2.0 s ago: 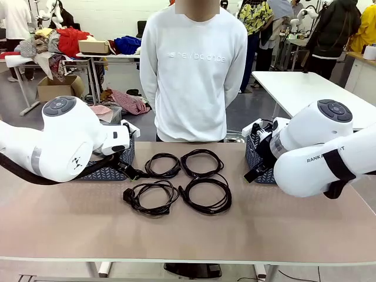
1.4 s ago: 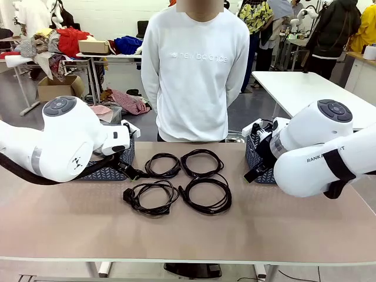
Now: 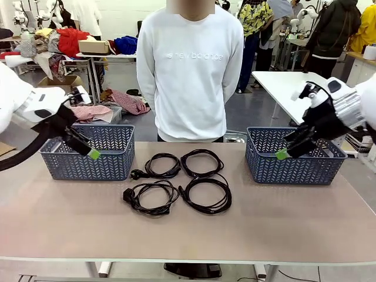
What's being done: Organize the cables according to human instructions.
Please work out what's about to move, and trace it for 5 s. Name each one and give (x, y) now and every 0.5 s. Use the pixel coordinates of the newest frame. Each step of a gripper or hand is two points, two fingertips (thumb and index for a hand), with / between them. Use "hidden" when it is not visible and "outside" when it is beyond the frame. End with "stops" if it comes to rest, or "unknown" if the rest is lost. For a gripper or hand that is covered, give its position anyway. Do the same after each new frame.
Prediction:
hand on the left: outside outside outside (154, 149)/(150, 156) outside (110, 112)/(101, 116) (95, 127)/(87, 141) (98, 128)/(91, 143) stops
robot's left gripper: (97, 156)/(88, 143) (91, 160)/(82, 146) (92, 159)/(83, 145) (92, 159)/(83, 145) (92, 159)/(83, 145) (92, 159)/(83, 145) (92, 159)/(83, 145) (92, 159)/(84, 145) (107, 173)/(109, 155) (116, 190)/(129, 170) (116, 194)/(131, 175)

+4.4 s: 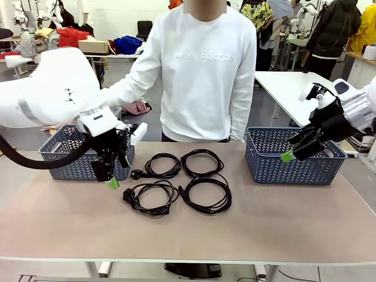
hand on the left: (97, 128)/(90, 143) (97, 128)/(90, 143) (97, 128)/(90, 143) (97, 128)/(90, 143) (97, 128)/(90, 142) (97, 127)/(91, 141) (97, 127)/(91, 141) (99, 126)/(93, 140) (99, 126)/(93, 140) (100, 124)/(95, 137) (102, 122)/(96, 134)
robot's left gripper: (116, 187)/(127, 167) (116, 195)/(131, 175) (115, 194)/(130, 174) (121, 196)/(136, 177) (126, 209)/(141, 189) (129, 217)/(144, 196) (132, 217)/(146, 197) (134, 218)/(148, 199) (137, 217)/(146, 204) (141, 212)/(143, 210) (144, 212)/(147, 209)

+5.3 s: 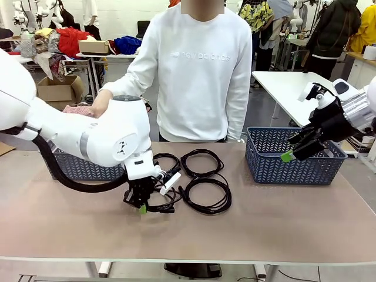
coiled black power cord with plug: (153, 196) (147, 163) (134, 145) (119, 129) (114, 124) (108, 125) (98, 126) (95, 136) (94, 148) (94, 158) (94, 158)
hand on the left: (102, 120)/(96, 132) outside outside (160, 150)/(156, 157) (160, 150)/(156, 157) (159, 150)/(155, 157) (158, 150)/(154, 157) stops
robot's left gripper: (145, 211)/(148, 208) (140, 176)/(142, 173) (125, 145)/(128, 143) (110, 134)/(112, 131) (111, 135)/(112, 132) (106, 134)/(108, 131) (92, 137)/(94, 134) (89, 141)/(91, 138) (89, 145)/(91, 141) (86, 148)/(92, 136) (84, 143)/(92, 128)

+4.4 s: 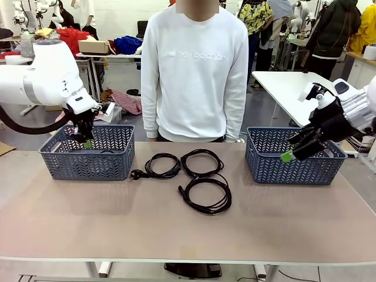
hand on the right: outside outside outside outside outside outside outside outside (225, 126)/(229, 132) (256, 119)/(264, 126) (270, 123)/(282, 132)
robot's left gripper: (87, 148)/(91, 138) (84, 144)/(92, 129) (84, 143)/(92, 128) (85, 143)/(93, 128) (95, 141)/(100, 126) (113, 151)/(115, 135) (119, 172)/(123, 154) (116, 182)/(120, 163) stops

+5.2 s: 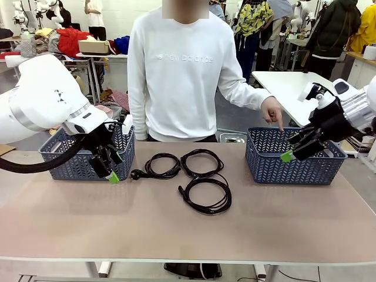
hand on the right: (270, 122)/(282, 132) (269, 122)/(281, 132) (268, 122)/(278, 133) (269, 123)/(280, 134) (271, 124)/(281, 135) (272, 124)/(282, 135) (273, 126)/(284, 137) stops
robot's right gripper: (290, 144)/(283, 158) (287, 145)/(280, 160) (261, 153)/(252, 167) (241, 162)/(232, 176) (234, 167)/(224, 181) (233, 167)/(223, 181) (226, 171)/(216, 186) (210, 182)/(198, 196) (204, 188)/(190, 202) (200, 195)/(186, 209) (200, 198)/(187, 212)

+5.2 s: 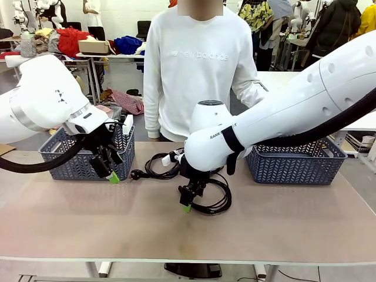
coiled black cable: (206, 195) (206, 195) (205, 194) (203, 193) (204, 190) (218, 170) (245, 143) (265, 136) (286, 128) (293, 126) (291, 126)
robot's right gripper: (200, 198)/(186, 212) (197, 202)/(187, 212) (193, 205)/(190, 208) (193, 206)/(191, 208) (194, 206)/(192, 208) (212, 189)/(211, 192) (245, 156)/(245, 158) (280, 142)/(279, 144) (293, 138)/(292, 140) (292, 139)/(292, 141) (290, 140)/(289, 142)

